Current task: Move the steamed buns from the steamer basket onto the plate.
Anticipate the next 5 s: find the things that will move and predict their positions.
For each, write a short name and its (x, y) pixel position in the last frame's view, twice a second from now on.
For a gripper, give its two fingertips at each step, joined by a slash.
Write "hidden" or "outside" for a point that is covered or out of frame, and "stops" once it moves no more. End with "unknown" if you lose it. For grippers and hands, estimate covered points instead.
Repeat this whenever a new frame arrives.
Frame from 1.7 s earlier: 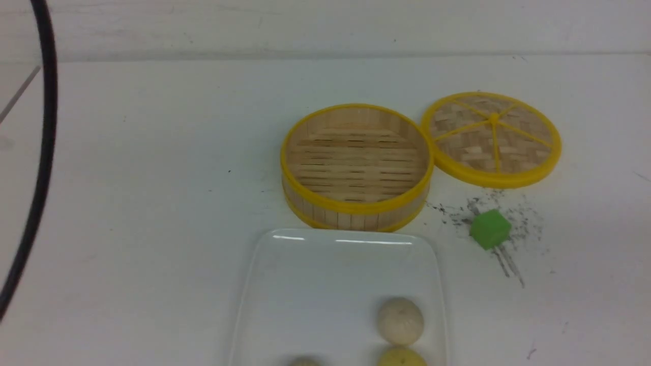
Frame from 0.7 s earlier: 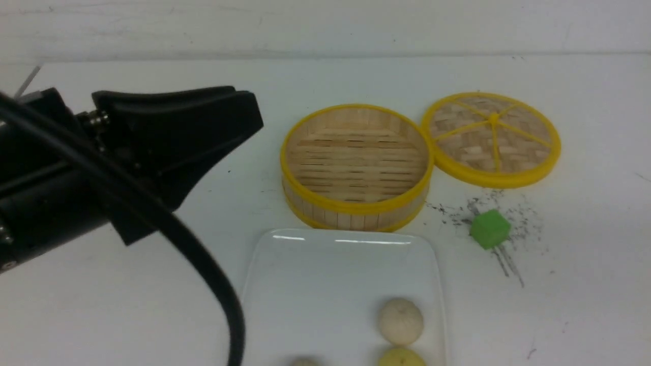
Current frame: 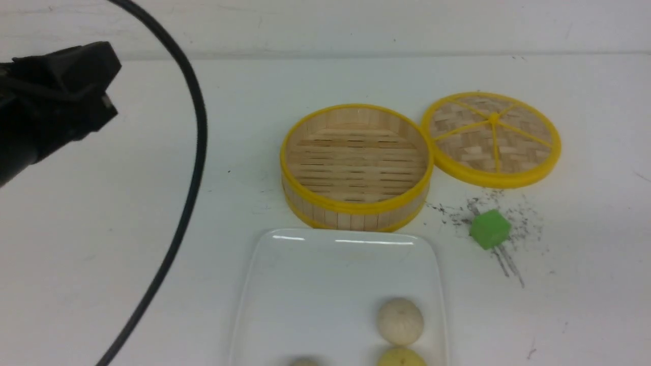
robot's left gripper: (86, 52)/(111, 49) (87, 62)/(110, 56) (85, 103)/(108, 95) (82, 101)/(105, 94) (83, 109)/(107, 101) (61, 148)/(88, 143) outside/(4, 216) outside/(6, 277) outside/(16, 344) outside outside

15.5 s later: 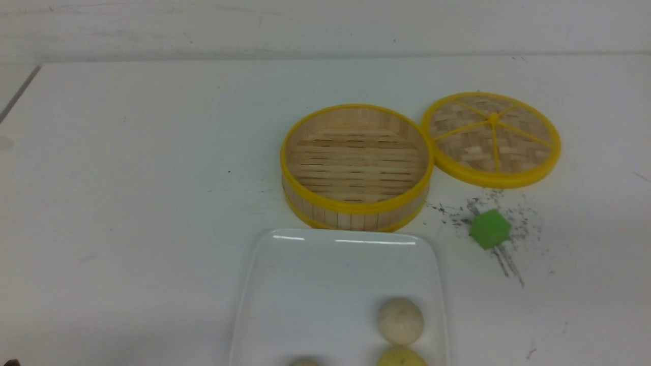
robot's right gripper: outside outside (634, 336)/outside outside outside outside outside outside outside stops

